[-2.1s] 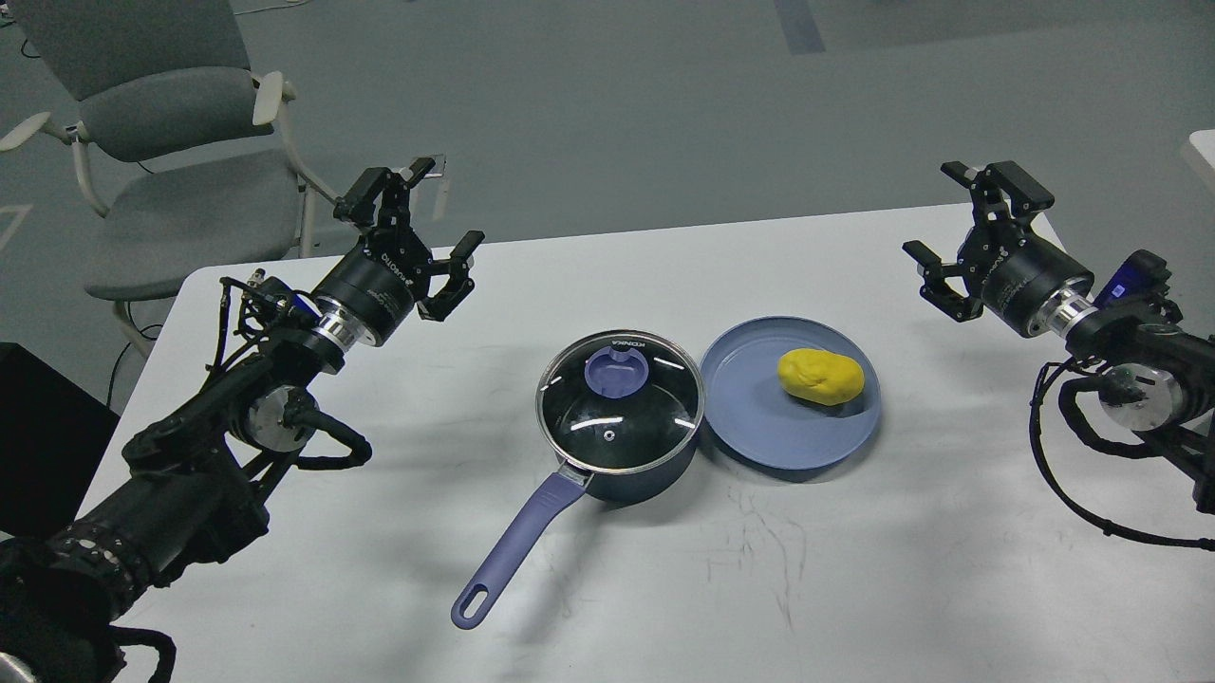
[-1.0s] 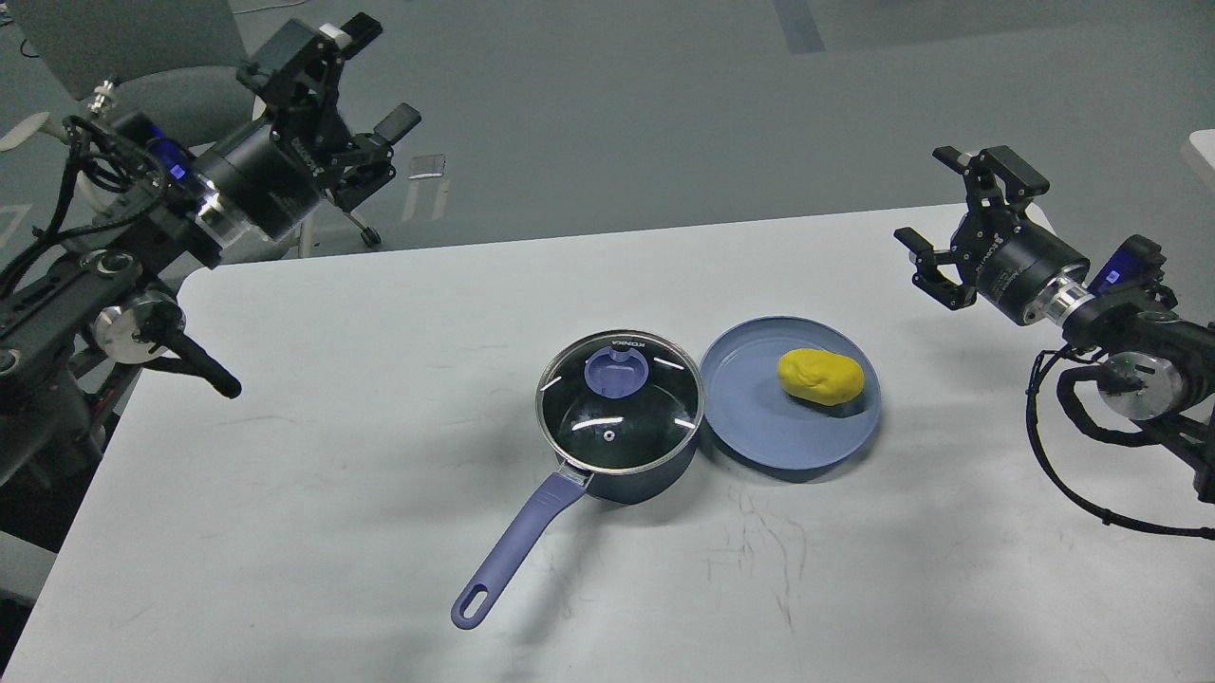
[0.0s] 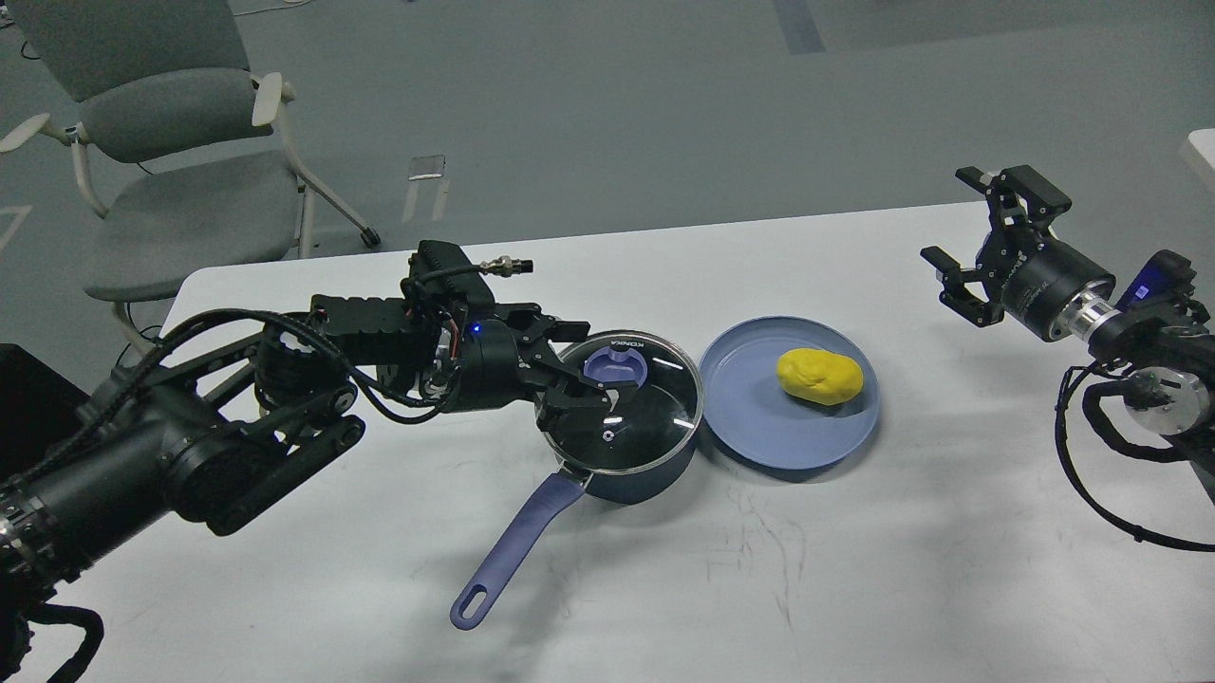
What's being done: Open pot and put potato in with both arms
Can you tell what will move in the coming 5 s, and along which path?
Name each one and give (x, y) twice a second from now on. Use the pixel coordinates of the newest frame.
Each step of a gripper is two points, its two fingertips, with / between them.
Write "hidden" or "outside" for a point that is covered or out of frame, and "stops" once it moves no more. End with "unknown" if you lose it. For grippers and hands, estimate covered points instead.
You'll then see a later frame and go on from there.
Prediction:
glass lid with blue knob: (619, 400) (619, 400) (614, 389) (483, 353) (410, 384) (385, 425) (363, 459) stops
left gripper: (587, 330)/(611, 397) (596, 343)/(621, 412) (588, 337)/(616, 396) (459, 309)/(496, 351) (378, 345)/(423, 377) (354, 391)/(397, 417) (338, 410)/(370, 432) (349, 292)/(341, 327) (314, 145)/(323, 217) (321, 139)/(332, 211) (329, 136)/(340, 210)
right gripper: (959, 173)/(924, 250) (959, 171)/(923, 250) (959, 171)/(923, 250) (957, 171)/(923, 249) (956, 171)/(921, 249) (957, 171)/(922, 250) (959, 167)/(924, 246) (936, 156)/(922, 226) (820, 216)/(868, 242) (811, 351)/(836, 363) (835, 347)/(821, 391)

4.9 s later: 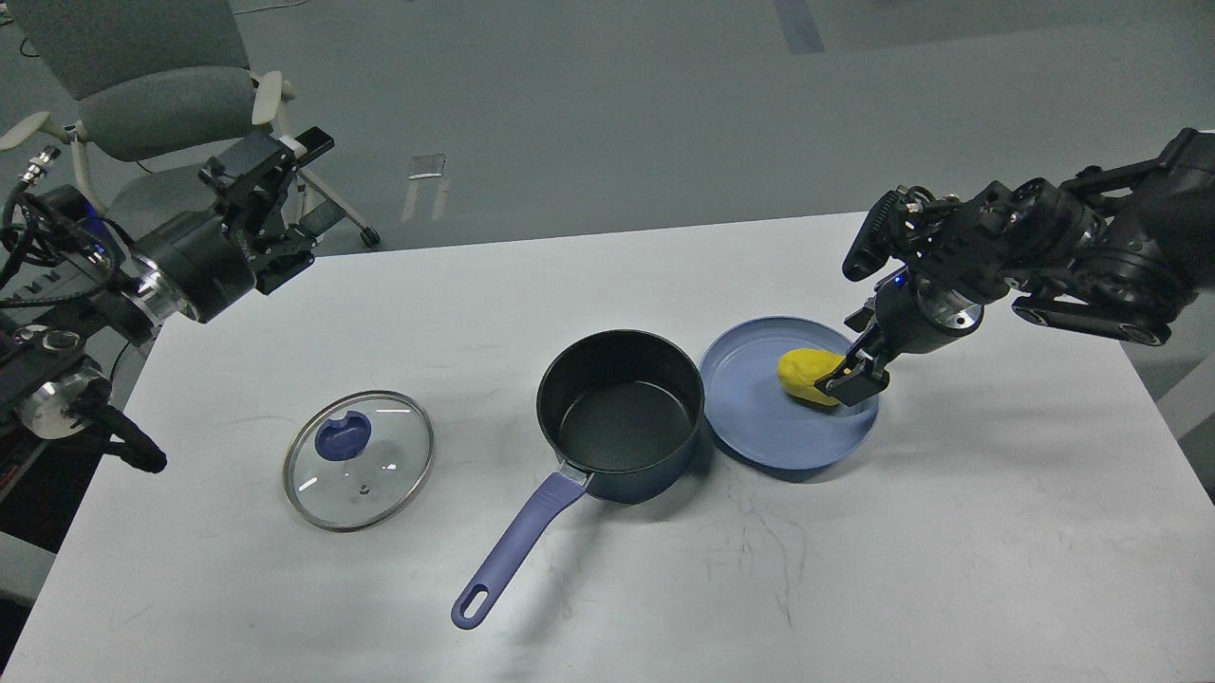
yellow potato: (820, 376) (820, 376) (814, 373) (711, 301) (611, 382) (610, 400) (622, 400) (617, 439) (614, 452) stops
left gripper: (328, 137)/(340, 211) (330, 135)/(342, 209) (330, 133)/(342, 207) (328, 129)/(342, 203) (328, 125)/(342, 199) (326, 121)/(340, 195) (326, 121)/(342, 195) (327, 121)/(342, 195) (329, 122)/(343, 196) (371, 136)/(380, 207) (418, 151)/(422, 220)
right gripper: (837, 347)/(824, 389) (814, 343)/(796, 404) (799, 346)/(785, 390) (698, 276)/(679, 316) (598, 354)/(577, 397) (599, 372)/(583, 414) (613, 370)/(595, 414) (617, 367)/(602, 421) (576, 304)/(605, 325) (742, 195)/(745, 242) (925, 127)/(896, 208)

